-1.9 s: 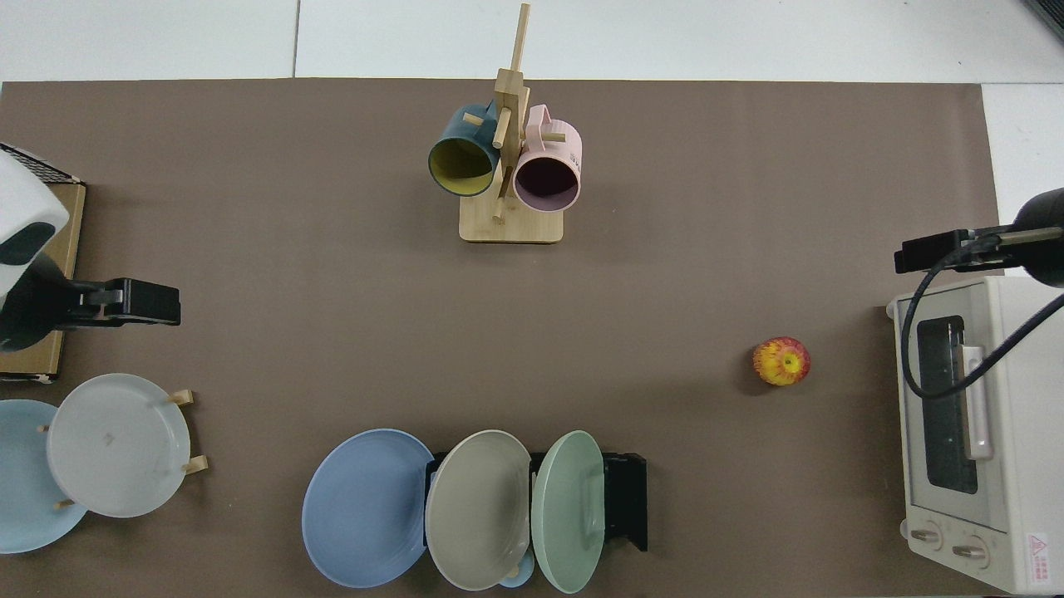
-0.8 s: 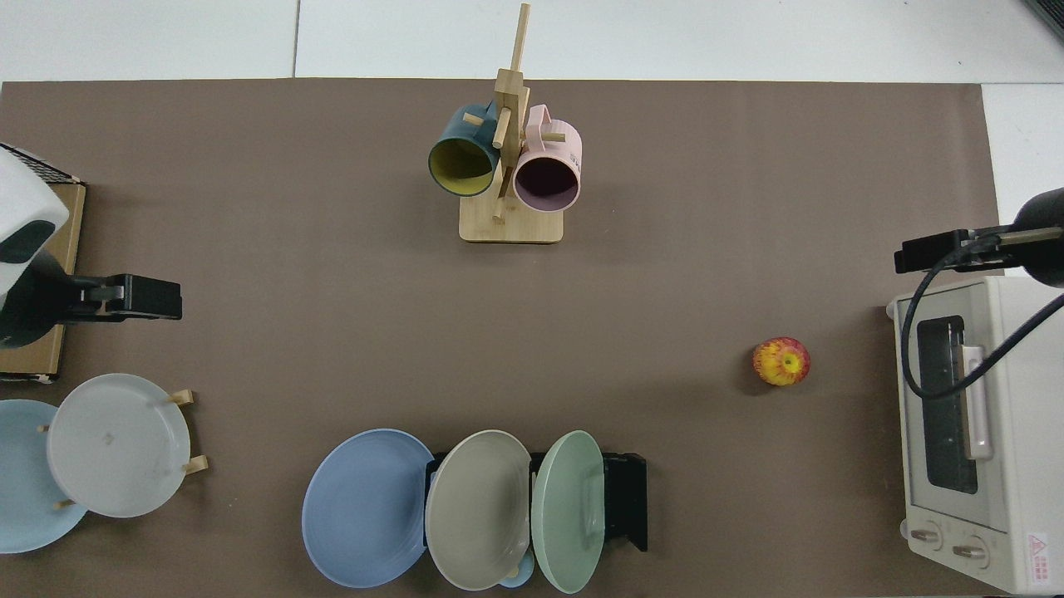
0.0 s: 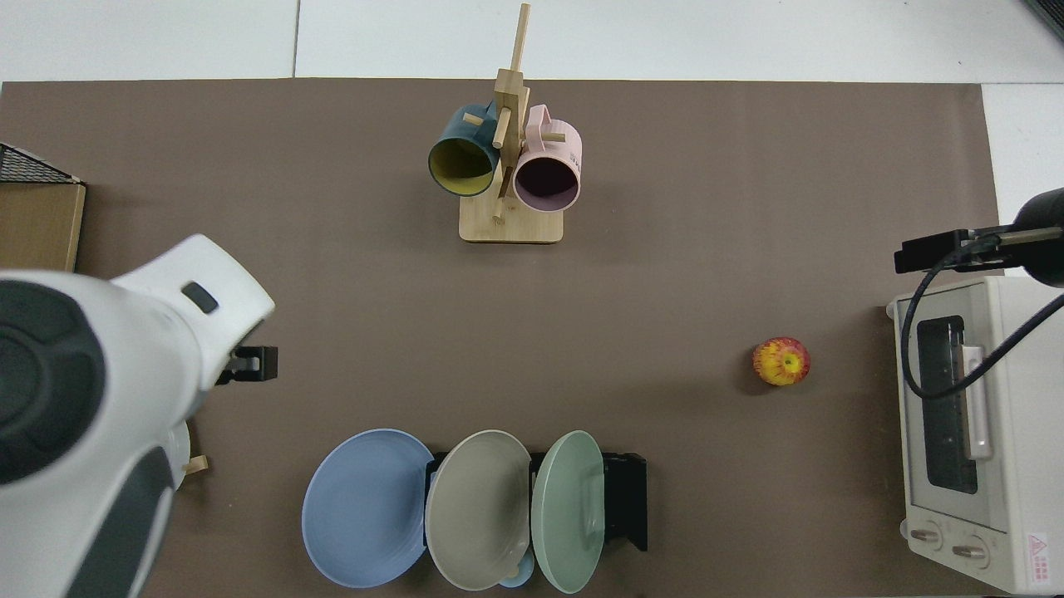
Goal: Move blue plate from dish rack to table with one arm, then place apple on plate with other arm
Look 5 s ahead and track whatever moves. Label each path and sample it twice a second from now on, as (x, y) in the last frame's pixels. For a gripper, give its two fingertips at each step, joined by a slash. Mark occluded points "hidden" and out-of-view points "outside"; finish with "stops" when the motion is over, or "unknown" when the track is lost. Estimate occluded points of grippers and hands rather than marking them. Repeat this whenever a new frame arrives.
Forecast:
blue plate: (367, 507) (367, 507) (367, 507) (367, 507) (367, 507) (369, 493) (347, 460) (324, 401) (417, 346) (505, 331) (538, 339)
robot's left gripper: (243, 362)/(134, 364) (305, 451)/(215, 467) (315, 470)/(233, 485) (340, 476)/(264, 487) (347, 478)/(282, 482) (323, 473)/(304, 473) (294, 458)/(288, 458) (253, 398)/(247, 398) (357, 332)/(352, 333) (453, 317)/(448, 318) (482, 331)/(478, 331)
robot's right gripper: (990, 259)/(904, 263) (990, 259)/(904, 263) (990, 259)/(904, 263) (990, 259)/(904, 263) (990, 259)/(904, 263) (990, 259)/(904, 263) (990, 259)/(904, 263) (990, 259)/(904, 263) (974, 268)/(889, 273) (882, 319)/(812, 322) (822, 349)/(760, 350)

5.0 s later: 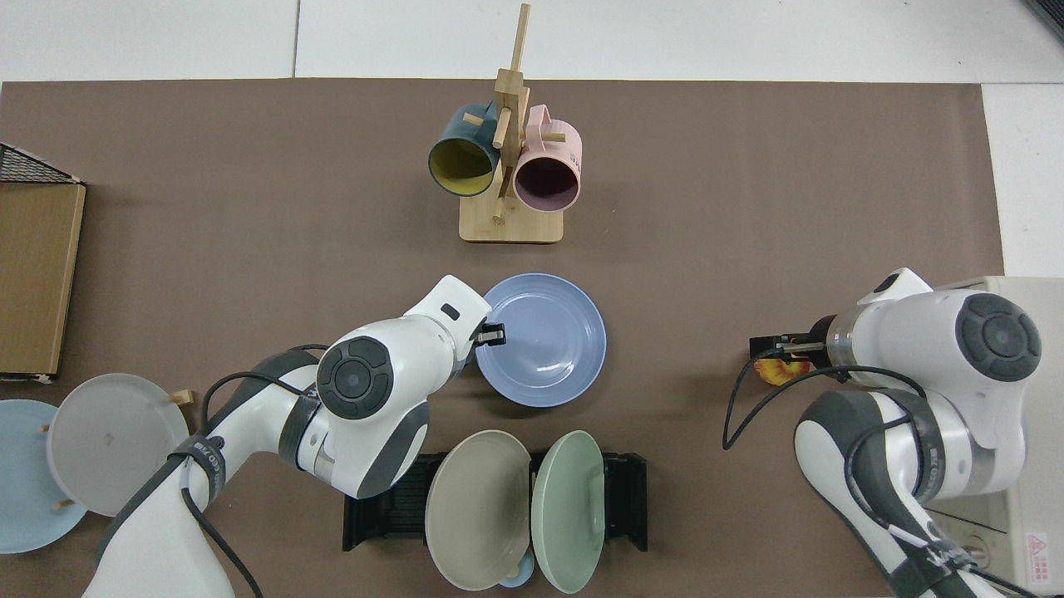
blue plate: (539, 339) (520, 329) stops
red-yellow apple: (781, 360) (781, 360) (783, 359) (801, 342) (724, 326) (602, 327) hidden hidden (515, 341) stops
robot's left gripper: (481, 331)/(477, 331) (467, 321)/(463, 321) (461, 319)/(433, 321) (390, 296)/(321, 304) (247, 289)/(155, 299) (154, 311)/(56, 318) (151, 314)/(53, 317) (151, 315)/(54, 318) (150, 315)/(52, 318) (150, 315)/(52, 318) (156, 340)/(60, 344)
robot's right gripper: (822, 349)/(761, 349) (812, 355)/(754, 355) (797, 360)/(753, 359) (819, 343)/(770, 342) (755, 328)/(703, 322) (617, 328)/(566, 314) (545, 337)/(498, 321) (536, 341)/(492, 326) (560, 335)/(501, 318) (635, 266)/(565, 252) (815, 204)/(742, 205)

